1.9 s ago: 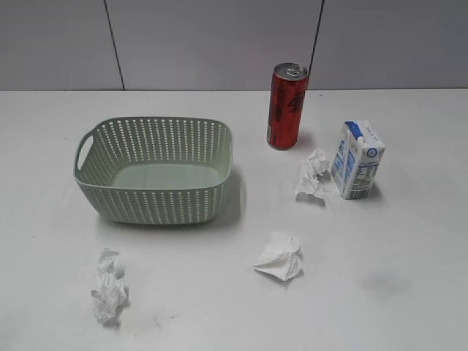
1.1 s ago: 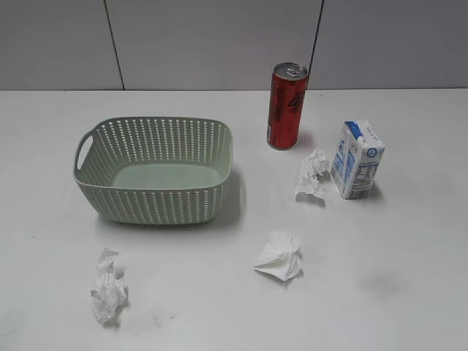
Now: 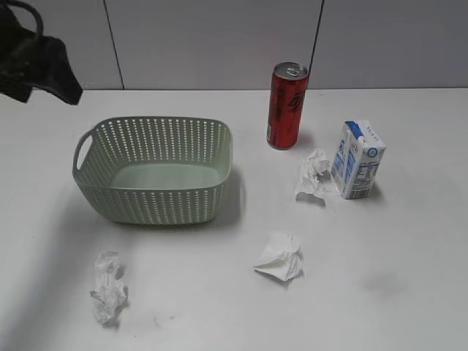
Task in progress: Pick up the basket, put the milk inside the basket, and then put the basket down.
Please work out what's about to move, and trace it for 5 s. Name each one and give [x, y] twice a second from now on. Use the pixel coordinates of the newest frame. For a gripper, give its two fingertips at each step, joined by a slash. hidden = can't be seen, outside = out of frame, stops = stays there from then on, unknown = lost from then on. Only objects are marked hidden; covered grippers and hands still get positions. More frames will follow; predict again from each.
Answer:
green plastic basket: [154, 170] [153, 171] [151, 176] [139, 162] [129, 146] [126, 148] stops
blue and white milk carton: [358, 159] [358, 159] [358, 159] [358, 159] [358, 159] [358, 159] [358, 159] [359, 159] [360, 159] [361, 158] [368, 111]
robot's left gripper: [32, 96]/[76, 101] [75, 162]/[111, 165] [102, 161]/[103, 161] [82, 151]/[82, 151] [70, 140]/[70, 140] [66, 140]/[66, 140] stops
robot's right gripper: outside outside outside outside outside outside outside [371, 75]/[414, 68] [336, 143]/[370, 139] [340, 163]/[358, 161] [344, 121]/[363, 119]

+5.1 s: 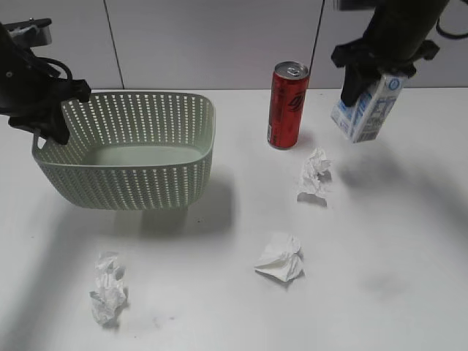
green plastic basket: [126, 150] [126, 150] [126, 150] [125, 156] [126, 155] [132, 150] [137, 152] [141, 164] [143, 173] stops
blue and white milk carton: [369, 103] [253, 52] [178, 129] [163, 140] [161, 137] [165, 131] [169, 133] [172, 146] [174, 156] stops
robot's left gripper: [66, 141]/[66, 141] [66, 141]/[66, 141] [66, 141]/[66, 141] [65, 143]/[65, 143] [66, 143]/[66, 143] [75, 138]/[75, 138] [76, 136]/[76, 136] [85, 156]/[85, 156] [68, 163]/[109, 157] outside/[38, 101] outside
robot's right gripper: [343, 104]/[362, 102] [219, 46]/[241, 40] [152, 125]/[172, 117] [135, 131]/[164, 120] [196, 51]/[233, 36] [412, 100]/[455, 80] outside outside stops

